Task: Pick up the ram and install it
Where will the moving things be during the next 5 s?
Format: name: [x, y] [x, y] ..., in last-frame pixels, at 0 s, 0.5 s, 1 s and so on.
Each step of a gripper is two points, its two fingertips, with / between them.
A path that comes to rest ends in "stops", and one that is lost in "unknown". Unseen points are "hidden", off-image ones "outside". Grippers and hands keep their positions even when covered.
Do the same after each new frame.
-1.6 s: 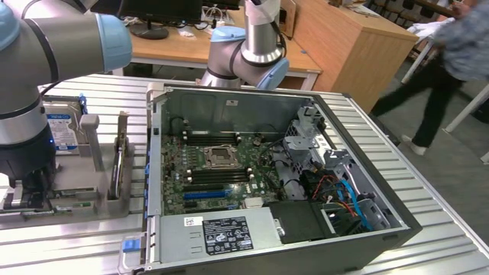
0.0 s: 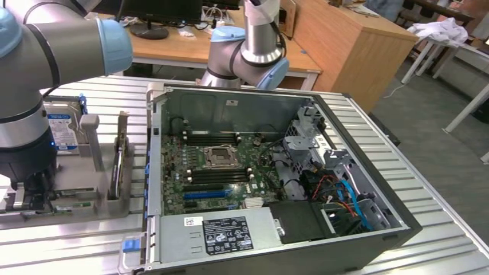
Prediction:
gripper: [49, 200]/[45, 211] [49, 200]/[45, 211] [53, 200]/[50, 210] [60, 200]/[56, 210] [62, 200]/[59, 210] stops

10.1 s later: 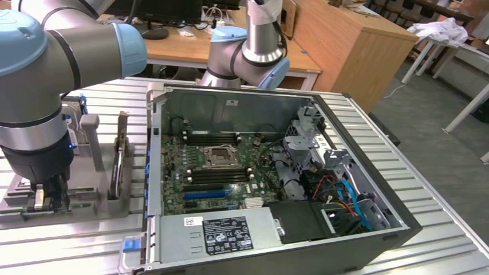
gripper: [61, 206]/[61, 208] [61, 206]/[61, 207] [61, 206]/[61, 207] [61, 206]/[61, 207] [61, 206]/[61, 207] [61, 206]/[61, 207] [61, 206]/[61, 207] [60, 204]/[60, 205] [60, 202]/[59, 203] [59, 200]/[59, 201] [58, 198]/[57, 198]

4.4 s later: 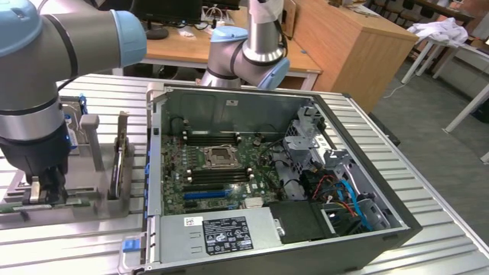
green RAM stick: [43, 205] [42, 203] [41, 201] [40, 199] [39, 197] [38, 194] [36, 190] [33, 181] [29, 171] [27, 164] [25, 159]
gripper: [59, 201]/[59, 201] [58, 198]/[58, 199] [57, 196]/[57, 196] [56, 194]/[56, 194] [55, 191]/[55, 192] [54, 188]/[54, 189] [52, 184]/[52, 185] [48, 173]/[48, 174] [45, 166]/[45, 166] [43, 160]/[43, 161] [41, 155]/[41, 156]

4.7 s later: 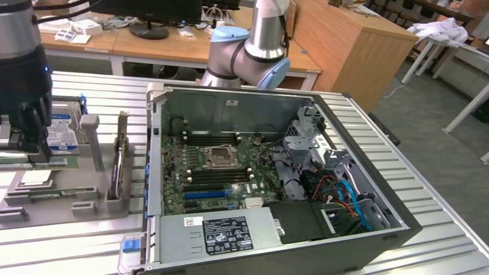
green RAM stick: [26, 162] [24, 157] [22, 152] [20, 146] [18, 141] [16, 136] [14, 132] [12, 127] [10, 122] stops
gripper: [42, 158]/[42, 159] [40, 153]/[40, 153] [38, 147]/[37, 148] [36, 141]/[35, 141] [33, 135]/[33, 135] [31, 129]/[31, 130] [29, 124]/[29, 124] [27, 118]/[27, 119] [25, 114]/[25, 114] stops

